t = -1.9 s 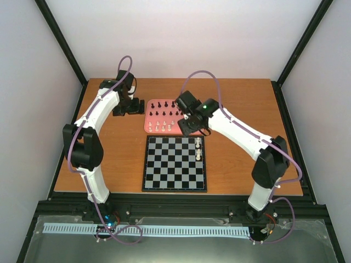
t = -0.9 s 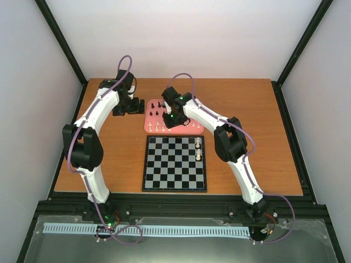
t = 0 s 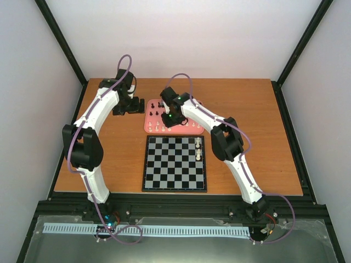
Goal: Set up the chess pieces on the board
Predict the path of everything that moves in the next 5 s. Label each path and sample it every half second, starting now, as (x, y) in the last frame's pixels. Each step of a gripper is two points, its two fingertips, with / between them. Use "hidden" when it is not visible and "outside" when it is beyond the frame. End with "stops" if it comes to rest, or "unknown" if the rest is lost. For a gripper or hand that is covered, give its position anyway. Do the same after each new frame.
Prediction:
robot's right gripper: (166, 126)/(171, 125) (168, 128)/(171, 127) (171, 129)/(172, 128) (188, 133)/(189, 133) (206, 153)/(207, 153) (205, 161)/(205, 161) (201, 163)/(201, 163) (199, 162)/(200, 162) stops

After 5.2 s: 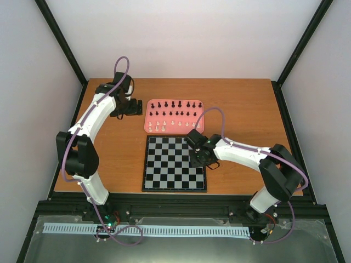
robot's right gripper: (197, 162)/(200, 162) (192, 158)/(201, 156) (175, 132)/(186, 129) (160, 127)/(168, 124) (160, 128)/(166, 126) (160, 127)/(166, 125) (161, 127)/(166, 126) (164, 127)/(164, 127) (165, 115)/(166, 115) (191, 149)/(192, 149) (198, 166)/(199, 166)

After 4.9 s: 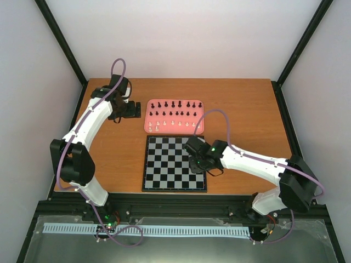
robot's right gripper: (197, 166)/(198, 165) (199, 166)/(199, 166) (198, 165)/(198, 165) (199, 166)/(200, 166) (198, 166)/(202, 166) (188, 152)/(199, 150) (164, 124)/(173, 122) (151, 126)/(158, 124) (154, 126)/(160, 124) (155, 131)/(160, 130) (154, 128)/(157, 127)

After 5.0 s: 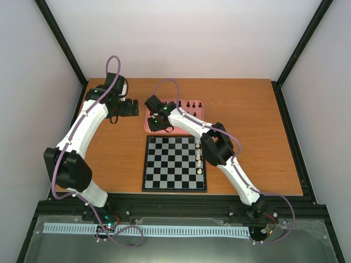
robot's right gripper: (154, 128)/(157, 127) (156, 128)/(157, 128) (159, 127)/(159, 127) (178, 143)/(178, 143) (199, 174)/(199, 174) (201, 178)/(201, 178) (200, 176)/(200, 176) (201, 176)/(201, 176) (199, 176)/(202, 176) (192, 171)/(203, 170) (174, 140)/(186, 139)

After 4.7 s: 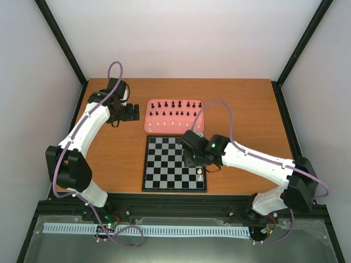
robot's right gripper: (186, 159)/(199, 158) (161, 132)/(172, 130) (147, 127)/(156, 125) (146, 127)/(154, 125) (147, 130)/(155, 128) (149, 127)/(153, 127) (151, 127)/(151, 127) (164, 123)/(164, 123) (194, 172)/(195, 172) (204, 187)/(204, 187) (201, 183)/(202, 183)

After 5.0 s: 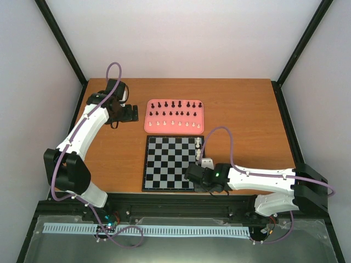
robot's right gripper: (201, 183)/(202, 183) (200, 182)/(201, 182) (197, 182)/(203, 181) (192, 173)/(207, 172) (193, 125)/(202, 125) (194, 120)/(199, 120) (196, 121)/(200, 121) (197, 124)/(200, 124) (198, 125)/(198, 125) (199, 118)/(199, 118) (190, 141)/(191, 141)

